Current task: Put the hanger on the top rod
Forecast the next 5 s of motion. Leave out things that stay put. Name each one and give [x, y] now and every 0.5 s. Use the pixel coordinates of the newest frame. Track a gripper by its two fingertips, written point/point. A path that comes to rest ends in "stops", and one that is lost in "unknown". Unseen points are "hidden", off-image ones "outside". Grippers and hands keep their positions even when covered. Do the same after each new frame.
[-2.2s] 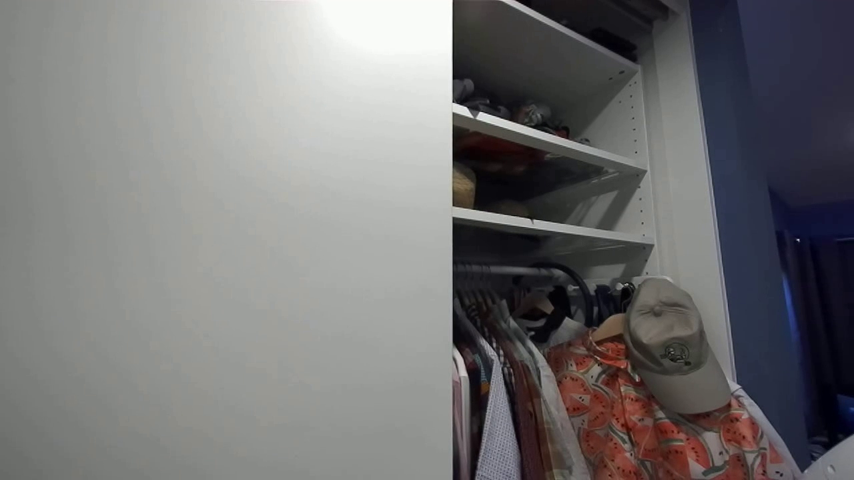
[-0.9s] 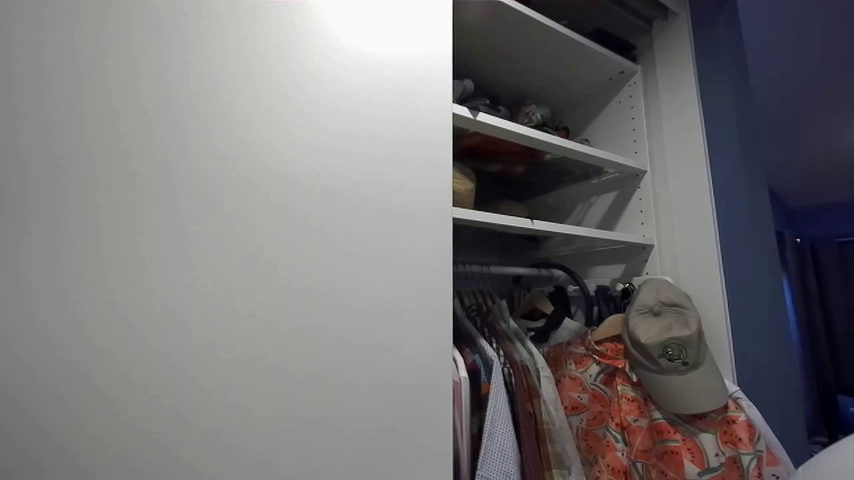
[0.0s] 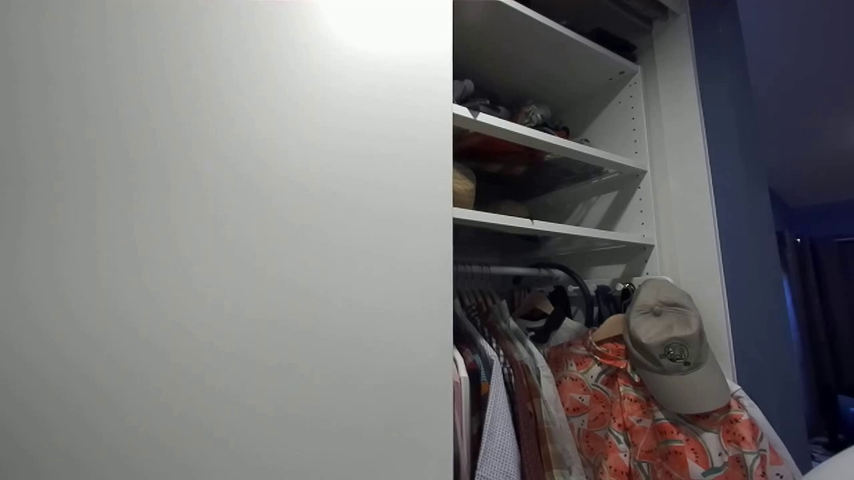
gripper: outside outside outside outside outside outside outside outside [533, 458]/[526, 459] [536, 459]/[530, 459] [542, 433]/[536, 434]

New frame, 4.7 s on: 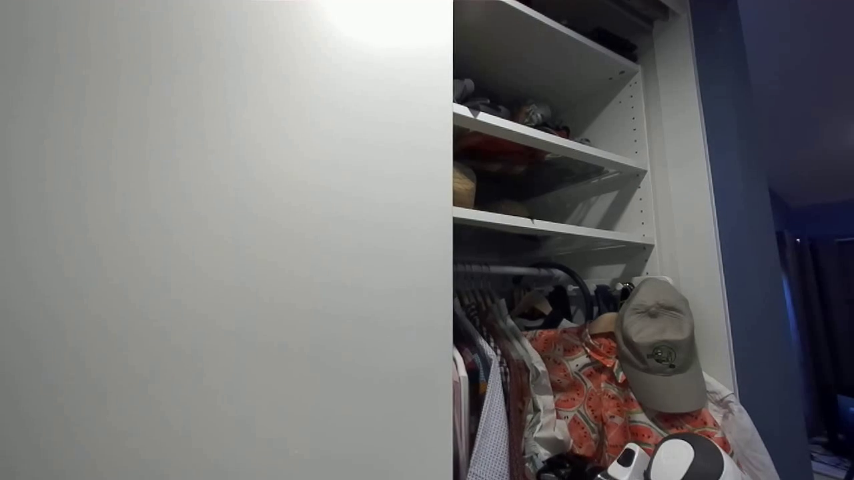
wooden hanger: hidden hidden [551, 353] [551, 338] [546, 329] [533, 318] [524, 317] [524, 317] [522, 311] [518, 306] [515, 311]
gripper: [540, 452]/[533, 452] [550, 408]/[543, 409] [561, 393]/[555, 393] [575, 366]/[570, 367] [566, 365]/[561, 366] [549, 347]/[544, 348] [536, 342]/[531, 342] [537, 342]/[532, 342] [536, 337]/[532, 337] [527, 329]/[523, 329] [529, 329]/[524, 328]

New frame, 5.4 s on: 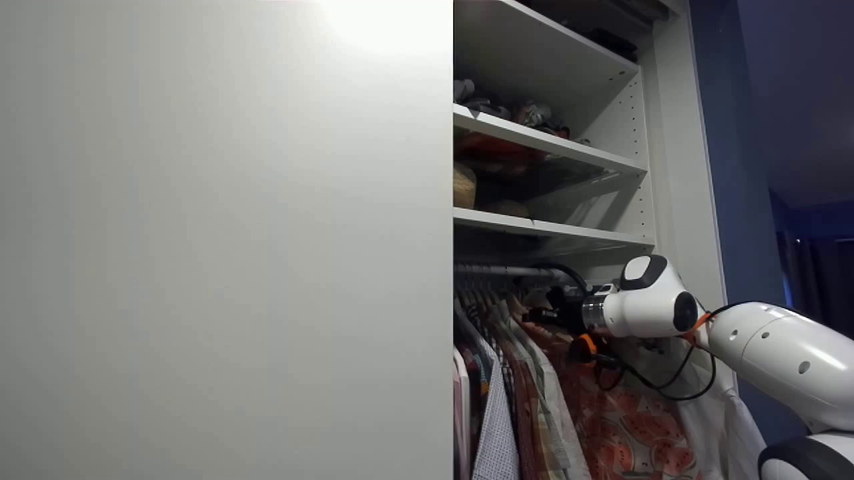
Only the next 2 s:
gripper: [535, 323]/[522, 320] [546, 312]/[523, 304] [568, 375]/[541, 371] [571, 427]/[543, 434] outside

